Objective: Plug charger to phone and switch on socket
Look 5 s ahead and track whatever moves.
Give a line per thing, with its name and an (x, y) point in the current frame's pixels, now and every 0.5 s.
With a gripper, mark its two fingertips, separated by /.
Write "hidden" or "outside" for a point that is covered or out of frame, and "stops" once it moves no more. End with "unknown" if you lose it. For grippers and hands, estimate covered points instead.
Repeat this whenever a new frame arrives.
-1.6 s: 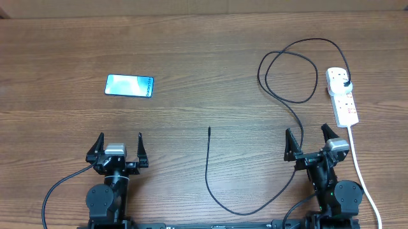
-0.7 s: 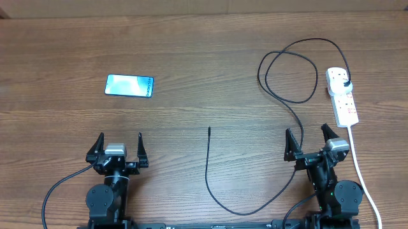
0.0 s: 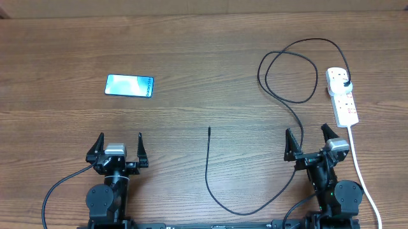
robot's left gripper: (104, 135)/(139, 135) (104, 135)/(139, 135) (104, 135)/(139, 135) (104, 135)/(139, 135) (104, 135)/(139, 135) (103, 135)/(139, 135) (91, 112)/(128, 108) (103, 112)/(136, 106) (96, 97)/(127, 83) (107, 86)/(136, 72) (95, 88)/(122, 65)

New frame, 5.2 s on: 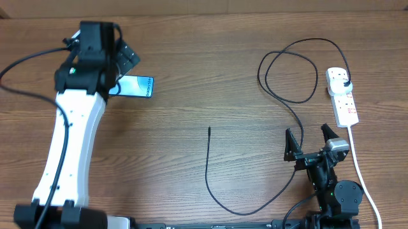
robot's left gripper: (99, 80)/(125, 56) (113, 87)/(131, 60) (117, 91)/(128, 62) (121, 88)/(130, 59) (128, 98)/(134, 72) (132, 99)/(135, 72) (133, 103)/(135, 77) (128, 100)/(128, 74) (128, 100)/(129, 75) (127, 105)/(129, 80) (127, 107)/(129, 82)

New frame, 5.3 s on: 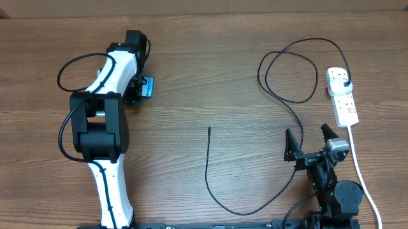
blue-screen smartphone: (129, 86) (129, 84) (129, 84) (129, 84) (130, 85) (130, 91) (131, 96) stops
robot's left gripper: (130, 104)/(131, 79) (130, 95)/(132, 70) (129, 96)/(131, 71) (128, 101)/(131, 76) (128, 100)/(131, 75) (127, 104)/(131, 80) (127, 110)/(131, 86) (131, 110)/(132, 86) (139, 110)/(138, 86) stops

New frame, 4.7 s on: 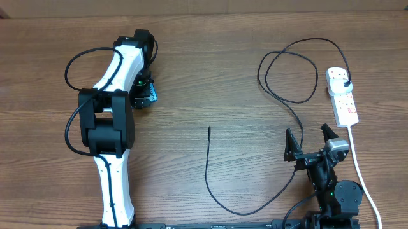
blue-screen smartphone: (131, 97) (131, 97) (131, 97) (131, 97) (131, 97) (131, 97) (131, 97) (131, 97) (134, 89) (136, 83) (136, 83)
robot's left gripper: (139, 109)/(138, 85) (138, 110)/(137, 86) (133, 111)/(132, 88) (133, 111)/(132, 88) (132, 111)/(131, 87) (132, 111)/(131, 87) (132, 110)/(130, 86) (129, 108)/(131, 84) (125, 98)/(135, 76) (120, 89)/(140, 73) (119, 87)/(141, 73)

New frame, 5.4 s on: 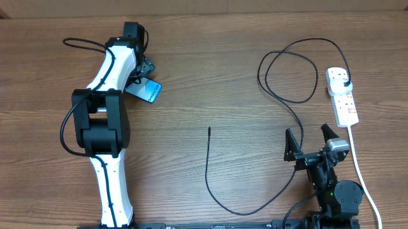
robot's left gripper: (121, 90)/(143, 75) (126, 96)/(142, 77) (132, 98)/(145, 77) (134, 99)/(147, 77) (137, 100)/(149, 78) (137, 100)/(148, 77) (136, 100)/(147, 77) (135, 100)/(147, 77) (134, 100)/(146, 78) stops

